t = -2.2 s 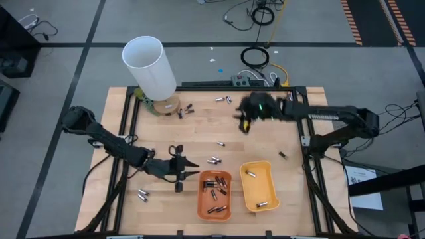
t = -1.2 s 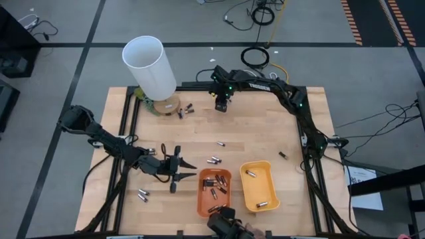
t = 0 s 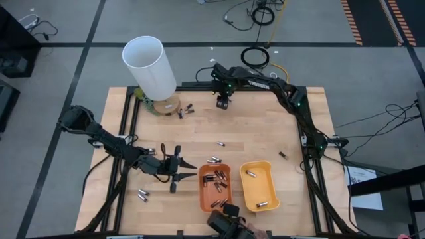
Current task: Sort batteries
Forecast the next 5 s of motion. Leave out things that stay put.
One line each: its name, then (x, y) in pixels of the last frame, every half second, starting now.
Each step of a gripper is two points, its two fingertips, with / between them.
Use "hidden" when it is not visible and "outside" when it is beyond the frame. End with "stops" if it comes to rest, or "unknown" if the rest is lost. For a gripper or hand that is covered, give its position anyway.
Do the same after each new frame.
silver battery with black end: (220, 143) (220, 143) (220, 143) (220, 143) hidden hidden (220, 143) (220, 143) (220, 143) hidden (250, 161)
robot's left gripper: (198, 169)/(197, 174) (198, 166)/(198, 171) (207, 144)/(208, 149) (223, 141)/(222, 146) (225, 143)/(223, 147) (234, 137)/(233, 142) (220, 139)/(219, 143) (221, 141)/(220, 145) (220, 144)/(220, 144) (228, 144)/(228, 145) (235, 157)/(235, 157)
robot's right gripper: (220, 101)/(221, 95) (228, 101)/(230, 97) (240, 114)/(242, 109) (249, 138)/(250, 133) (253, 144)/(254, 138) stops

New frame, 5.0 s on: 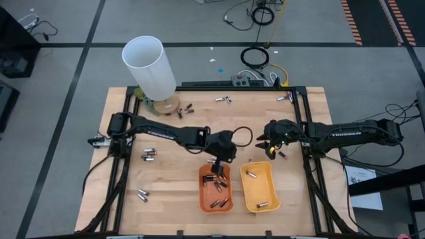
black and copper battery: (283, 155) (283, 155) hidden hidden hidden hidden hidden hidden hidden (295, 141) (295, 141)
robot's left gripper: (235, 157)/(235, 157) (233, 169)/(233, 169) (230, 172)/(230, 173) (231, 174)/(230, 175) (230, 172)/(230, 172) (218, 160)/(218, 160) (214, 161)/(214, 161) stops
robot's right gripper: (255, 145)/(256, 140) (257, 152)/(259, 147) (269, 147)/(273, 143) (277, 152)/(281, 149) (280, 154)/(285, 151) (279, 156)/(283, 153) (279, 155)/(280, 154) (270, 146)/(270, 145) (254, 170)/(254, 170) (255, 176)/(256, 174) (257, 176)/(258, 174)

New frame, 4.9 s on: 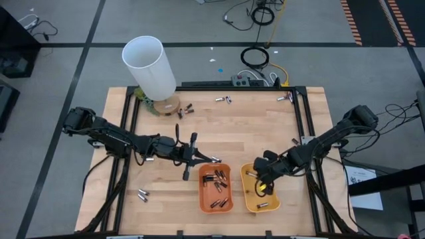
silver battery: (262, 205) (262, 199) (259, 187) (258, 180) stops
robot's right gripper: (256, 178)/(257, 176) (269, 147)/(270, 144) (288, 135)/(291, 130) (292, 138)/(295, 130) (293, 141)/(297, 134) (292, 144)/(296, 137) (296, 147)/(299, 141) (291, 147)/(292, 145) (290, 147)/(290, 146) (280, 139)/(281, 138) (266, 133)/(266, 132)

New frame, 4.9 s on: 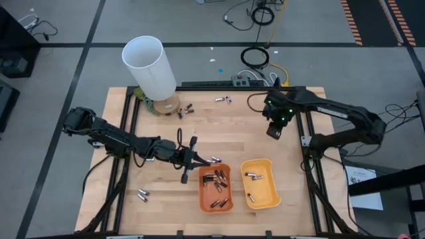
robot's left gripper: (211, 165)/(211, 165) (211, 165)/(211, 165) (209, 166)/(209, 166) (187, 173)/(187, 173) (163, 190)/(163, 191) (150, 195)/(149, 203) (145, 198)/(142, 207) (145, 197)/(141, 205) (145, 197)/(144, 200) (161, 204)/(160, 206) (200, 188)/(199, 189)
robot's right gripper: (270, 132)/(271, 131) (247, 147)/(247, 145) (225, 172)/(225, 171) (219, 177)/(218, 175) (219, 179)/(218, 174) (219, 180)/(216, 172) (219, 183)/(216, 174) (219, 183)/(216, 174) (219, 183)/(216, 174) (231, 179)/(228, 170) (248, 172)/(249, 162)

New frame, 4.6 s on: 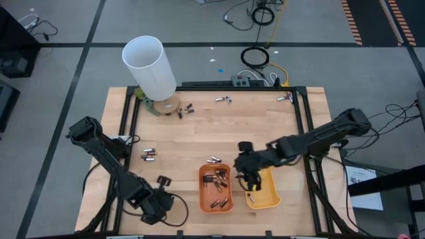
silver battery: hidden hidden (256, 175) hidden hidden hidden (254, 187) stops
robot's left gripper: (167, 202)/(166, 204) (210, 183)/(209, 185) (248, 173)/(248, 175) (260, 176)/(260, 178) (260, 175)/(259, 178) (260, 176)/(259, 181) (252, 165)/(250, 174) (186, 150)/(185, 159) (158, 178)/(157, 187) (148, 188)/(144, 196) (145, 188)/(142, 196)
robot's right gripper: (235, 177)/(234, 168) (250, 172)/(252, 162) (264, 148)/(268, 140) (268, 143)/(272, 135) (267, 143)/(271, 136) (267, 145)/(270, 137) (266, 145)/(270, 137) stops

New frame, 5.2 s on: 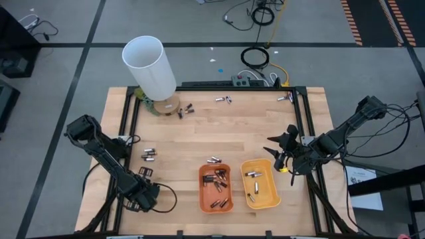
silver battery: hidden hidden hidden (209, 166) (244, 165) (251, 168) (256, 171) (260, 176) (264, 181) stops
robot's left gripper: (145, 188)/(143, 194) (151, 187)/(151, 189) (183, 175)/(183, 177) (214, 165)/(214, 167) (247, 165)/(246, 168) (258, 168)/(257, 171) (257, 168)/(256, 171) (257, 166)/(255, 173) (224, 144)/(222, 151) (192, 144)/(192, 151) (186, 147)/(186, 154)
robot's right gripper: (264, 147)/(267, 139) (263, 148)/(267, 140) (263, 148)/(266, 140) (263, 146)/(267, 138) (267, 130)/(273, 123) (266, 130)/(272, 123) (266, 129)/(273, 122) (266, 129)/(272, 122) (266, 130)/(272, 123) (266, 130)/(272, 123) (267, 126)/(273, 119)

